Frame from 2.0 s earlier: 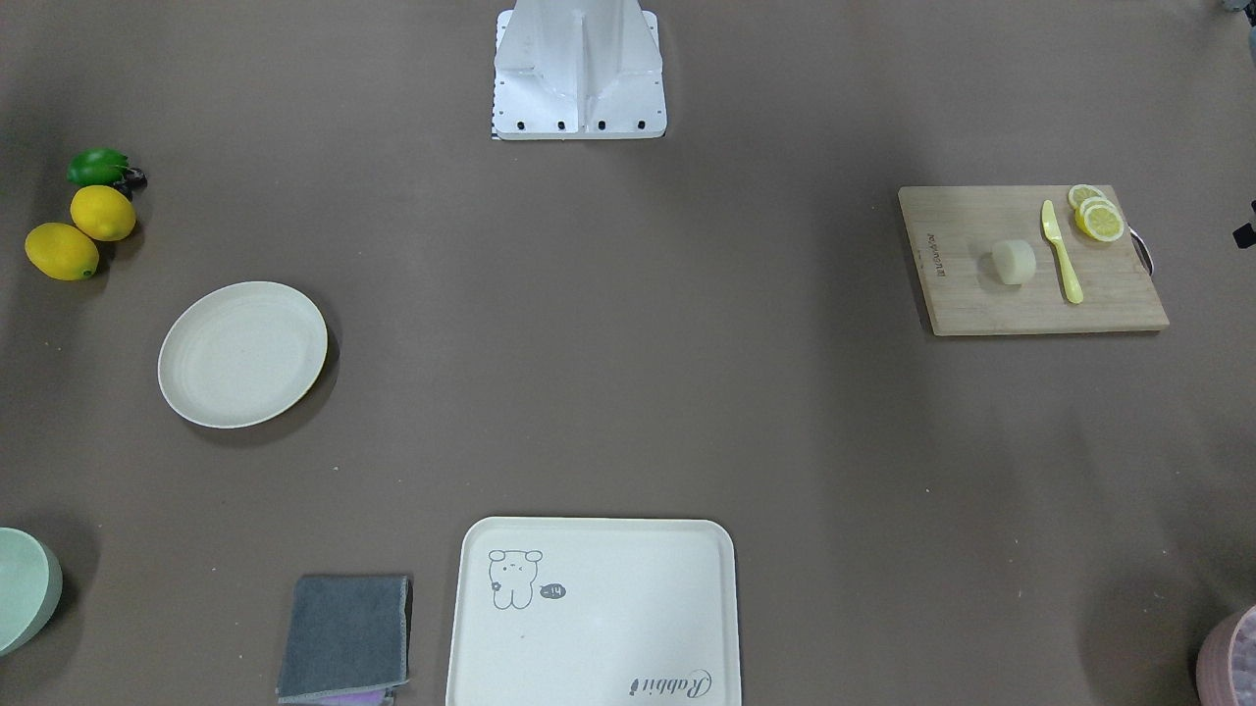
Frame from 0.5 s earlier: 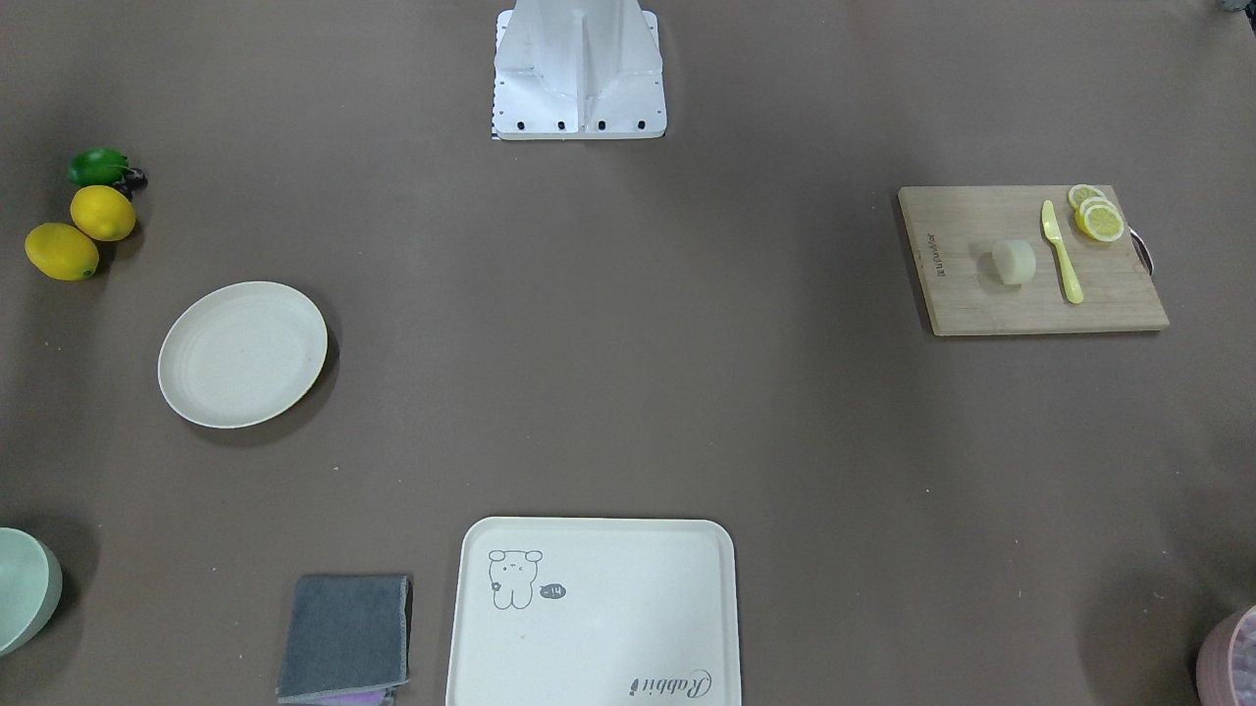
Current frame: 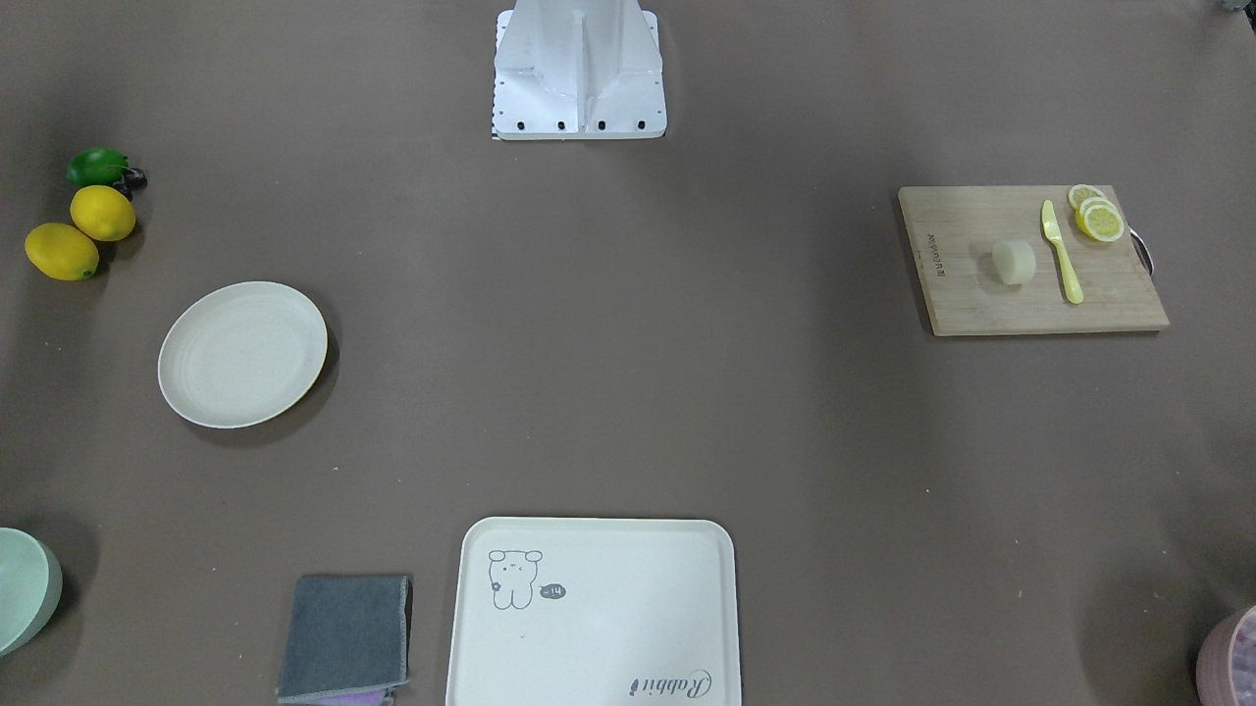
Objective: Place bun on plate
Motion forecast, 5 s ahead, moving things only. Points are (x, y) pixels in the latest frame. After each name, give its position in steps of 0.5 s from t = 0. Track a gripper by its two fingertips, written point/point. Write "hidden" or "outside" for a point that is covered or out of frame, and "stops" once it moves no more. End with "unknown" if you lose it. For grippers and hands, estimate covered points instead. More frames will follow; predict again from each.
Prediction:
round white plate: (243, 353) (243, 353) (243, 353) (246, 351) (254, 344) (261, 336) (332, 332) (448, 329) (522, 321) (575, 312) (628, 302)
robot's left gripper: outside outside/(1221, 290) outside/(1211, 290) stops
robot's right gripper: outside (38, 283)/outside (148, 310)/(81, 322) (189, 328)/(139, 332) (201, 332)/(160, 332) (186, 334)/(183, 334) (221, 321)/(218, 321) (353, 325)/(350, 325) (506, 291)/(503, 291) (557, 283)/(554, 283) (566, 294)/(530, 294)

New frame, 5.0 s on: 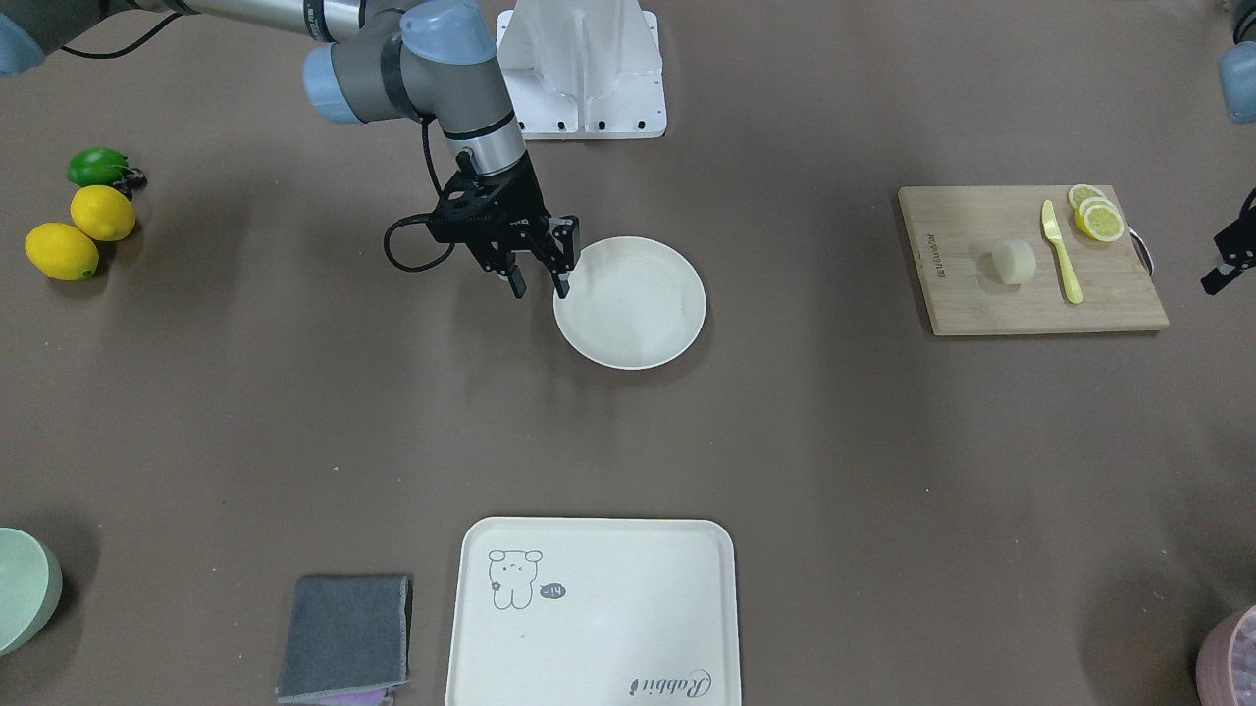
pale bun: (1013, 261) (1013, 261) (1013, 261) (1013, 261) (1011, 261) (1002, 259) (922, 276) (817, 285) (708, 290) (632, 295) (628, 298)
robot's left gripper: outside/(1209, 291) (1193, 293)/(1127, 280) (1083, 279)/(1024, 274) (1052, 271)/(994, 268) (1030, 270)/(992, 267) (1003, 269)/(994, 268) (931, 277)/(924, 275) (791, 298)/(784, 297) (656, 307)/(648, 306) (636, 296)/(606, 292) (644, 284)/(584, 273)
robot's right gripper: (564, 295)/(526, 295) (442, 319)/(365, 318) (172, 306)/(84, 314) (67, 294)/outside (44, 292)/outside outside outside outside outside stops

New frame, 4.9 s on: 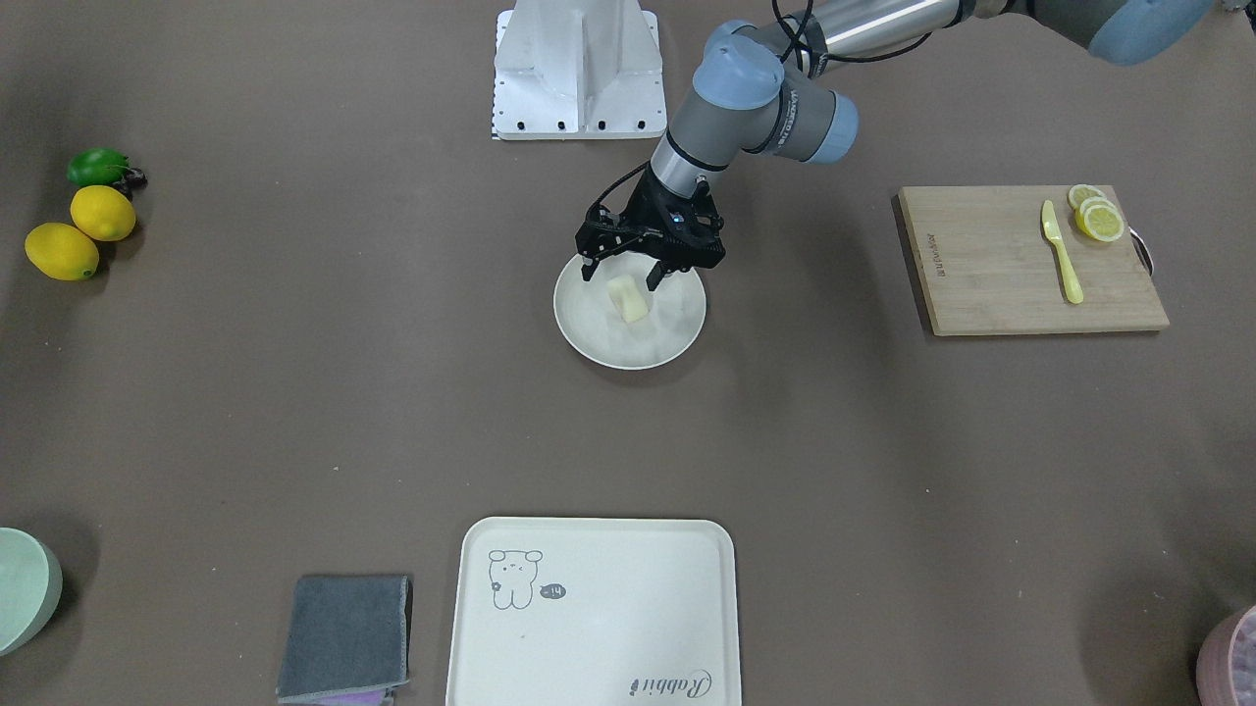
robot's left gripper: (646, 287)/(586, 277) (675, 279)/(611, 272) (868, 268)/(787, 268) (1203, 227)/(1104, 221) outside outside outside stops

